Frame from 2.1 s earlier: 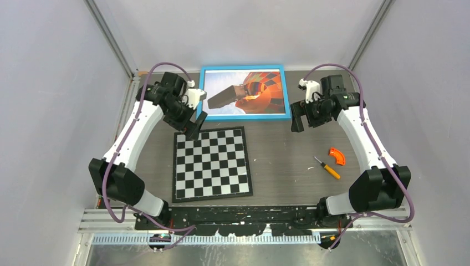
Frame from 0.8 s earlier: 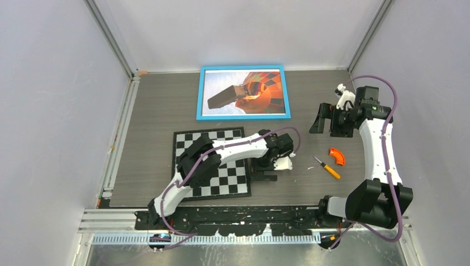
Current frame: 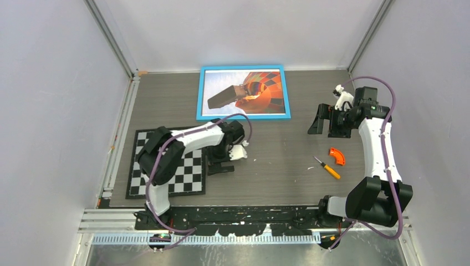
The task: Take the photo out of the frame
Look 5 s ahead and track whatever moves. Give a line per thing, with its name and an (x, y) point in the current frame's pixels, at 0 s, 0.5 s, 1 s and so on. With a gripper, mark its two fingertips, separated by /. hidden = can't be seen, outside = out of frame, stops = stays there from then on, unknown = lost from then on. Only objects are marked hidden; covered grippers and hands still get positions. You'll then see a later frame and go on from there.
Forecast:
black and white checkerboard: (168, 162) (153, 163) (151, 162) (151, 162) (150, 162) (147, 162) stops
blue picture frame with balloon photo: (244, 93) (244, 93) (244, 93) (244, 93) (244, 93) (244, 93) (244, 93) (244, 93) (245, 94) (254, 110) (261, 122)
robot's left gripper: (207, 155)/(210, 174) (190, 159)/(190, 179) (178, 157)/(180, 176) (193, 141)/(196, 161) (189, 152)/(190, 171) (191, 133)/(197, 151) (189, 99)/(205, 106) (188, 105)/(202, 108) (198, 115)/(203, 116) (209, 141)/(217, 145) (214, 124)/(229, 131)
robot's right gripper: (309, 132)/(328, 135) (308, 132)/(326, 136) (307, 132)/(325, 136) (307, 132)/(325, 136) (307, 132)/(324, 136) (303, 134)/(321, 136) (303, 128)/(321, 130) (304, 130)/(322, 133) (304, 131)/(322, 133) (303, 136)/(320, 139) (301, 144)/(319, 148)

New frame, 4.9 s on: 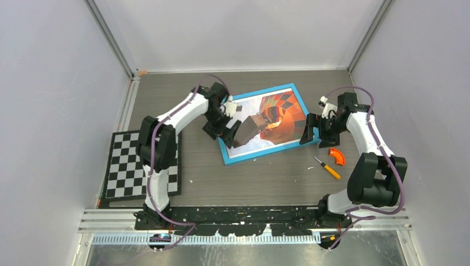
blue picture frame with balloon photo: (261, 122) (261, 122) (261, 122) (261, 123) (261, 130) (255, 137) stops
robot's left gripper: (215, 139)/(230, 147) (211, 96)/(226, 101) (216, 96)/(230, 100) (217, 103)/(229, 108) (210, 123)/(219, 128) (205, 152)/(215, 157) (203, 128)/(215, 132) (212, 143)/(222, 147) (212, 150)/(222, 155) (240, 154)/(243, 171) (256, 170)/(253, 184)
robot's right gripper: (301, 143)/(319, 146) (304, 150)/(322, 151) (305, 162)/(323, 158) (295, 155)/(313, 150) (293, 151)/(310, 146) (284, 138)/(298, 134) (285, 131)/(301, 134) (280, 137)/(295, 143) (277, 126)/(292, 133) (292, 123)/(306, 132) (294, 133)/(307, 144)

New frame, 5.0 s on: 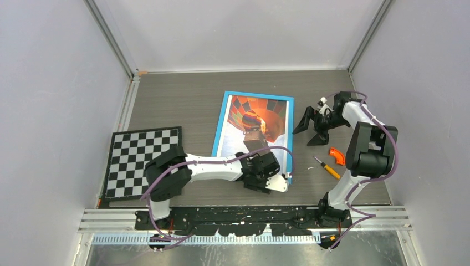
blue picture frame with balloon photo: (254, 136) (254, 136) (257, 136) (257, 135) (259, 129) (267, 120) (281, 107) (286, 99) (273, 93) (257, 100) (248, 113)
robot's left gripper: (256, 170)/(253, 183) (254, 177)/(254, 179) (258, 171)/(258, 174) (261, 170)/(261, 173) (263, 161)/(265, 169) (248, 116)/(259, 137) (207, 102)/(224, 115) (184, 101)/(204, 106) (165, 104)/(186, 101) (150, 107)/(169, 99) (150, 110)/(169, 101)
robot's right gripper: (293, 133)/(307, 144) (291, 136)/(303, 148) (286, 138)/(295, 153) (282, 136)/(285, 148) (283, 138)/(285, 142) (289, 125)/(291, 129) (300, 102)/(303, 105) (295, 86)/(300, 85) (277, 86)/(281, 83) (260, 105)/(263, 100) (250, 132)/(251, 126)

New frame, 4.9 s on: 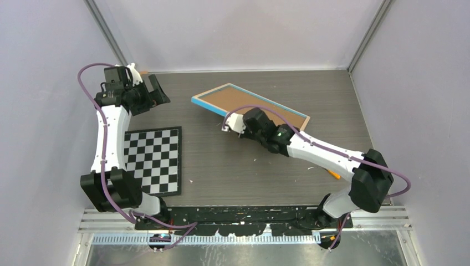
blue picture frame with balloon photo: (250, 112) (242, 119) (242, 131) (243, 135) (243, 135) (243, 135) (246, 137) (250, 142) (253, 145) stops
robot's left gripper: (150, 109)/(169, 100) (149, 115)/(169, 107) (150, 117)/(170, 110) (166, 123)/(185, 122) (186, 121)/(203, 126) (194, 122)/(209, 128) (198, 140)/(209, 146) (199, 151)/(211, 157) (194, 133)/(210, 144) (189, 124)/(207, 135) (182, 114)/(202, 126)
robot's right gripper: (253, 128)/(255, 122) (241, 141)/(242, 134) (243, 171)/(245, 154) (244, 148)/(253, 130) (278, 136)/(295, 132) (288, 140)/(305, 143) (286, 140)/(302, 143) (287, 147)/(303, 149) (308, 147)/(325, 139) (316, 159)/(326, 154) (314, 162)/(320, 158)

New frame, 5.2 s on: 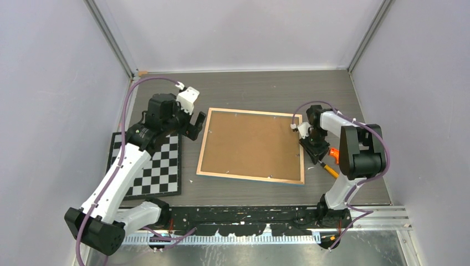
orange-handled screwdriver: (328, 168) (328, 170) (301, 123) (282, 116) (266, 112) (264, 121) (261, 125) (261, 126) (260, 128) hidden (210, 107)
robot's left gripper: (182, 114)/(202, 127) (184, 115)/(203, 128) (191, 93)/(210, 106) (236, 97)/(241, 124) (259, 108)/(256, 130) (266, 120)/(259, 133) (266, 125)/(261, 133) (265, 128)/(260, 134) (263, 129)/(262, 131) (249, 111)/(249, 115) (208, 108)/(211, 110)
robot's right gripper: (315, 163)/(319, 160) (319, 159)/(319, 159) (300, 107)/(301, 107) (276, 95)/(276, 95) (272, 103)/(272, 103) (269, 115)/(269, 115) (267, 117)/(267, 118) (266, 120)/(266, 121) (266, 120)/(267, 124) (281, 90)/(288, 107) (287, 119)/(302, 125)

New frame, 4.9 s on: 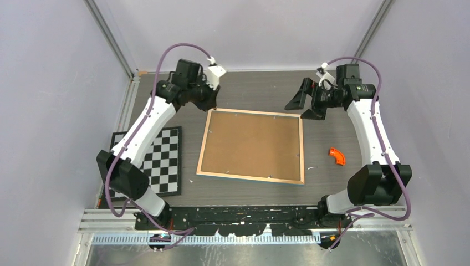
orange-handled screwdriver: (211, 105) (210, 114) (209, 121) (208, 125) (208, 125) (207, 125) (206, 125) (206, 124) (205, 122) (208, 114) (217, 109)
robot's left gripper: (214, 103)/(217, 105) (209, 120)/(212, 122) (211, 120)/(212, 122) (210, 126)/(211, 128) (210, 124)/(211, 127) (210, 123)/(211, 126) (209, 124)/(210, 127) (210, 122)/(211, 124) (210, 119)/(211, 122) (207, 111)/(210, 113) (220, 109)/(221, 109)
robot's right gripper: (286, 108)/(301, 116) (290, 142)/(307, 146) (291, 145)/(309, 148) (292, 143)/(307, 146) (292, 144)/(306, 146) (293, 145)/(306, 147) (293, 145)/(306, 148) (292, 146)/(304, 147) (293, 148)/(303, 148) (285, 149)/(297, 148) (241, 123)/(251, 112)

